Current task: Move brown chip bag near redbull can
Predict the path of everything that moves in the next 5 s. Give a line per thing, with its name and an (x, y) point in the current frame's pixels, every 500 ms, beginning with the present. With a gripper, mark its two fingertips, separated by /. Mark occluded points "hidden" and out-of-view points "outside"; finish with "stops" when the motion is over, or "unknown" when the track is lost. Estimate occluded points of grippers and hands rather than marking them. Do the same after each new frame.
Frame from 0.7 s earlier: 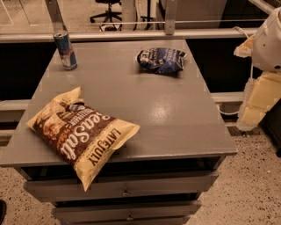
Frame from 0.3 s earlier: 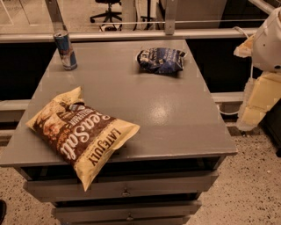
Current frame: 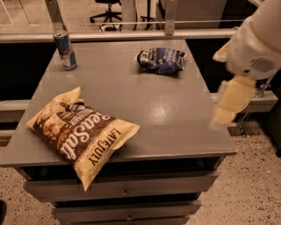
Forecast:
brown chip bag: (81, 133) (81, 133) (81, 133) (81, 133) (81, 132) (82, 129) (102, 111) (134, 83) (145, 70) (142, 63) (134, 47)
robot gripper: (216, 127)/(215, 58) (167, 134)/(177, 76) (127, 138)/(145, 89) (99, 141)/(121, 98) (91, 138)/(106, 110) (92, 131)/(98, 120) (110, 108)/(115, 101) (138, 76)/(142, 69) (148, 62)/(151, 56) (144, 55)/(147, 49) (135, 39)/(139, 34)

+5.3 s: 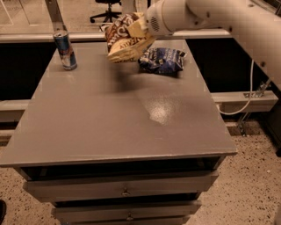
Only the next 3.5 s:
brown chip bag: (128, 39) (114, 40) (106, 43) (100, 47) (95, 50) (92, 53) stops
robot gripper: (129, 30)/(132, 26) (114, 33)/(118, 28) (106, 35)/(109, 30) (99, 40)/(103, 35) (94, 44)/(98, 38) (89, 49)/(98, 36) (78, 58)/(105, 31) (79, 56)/(107, 27)

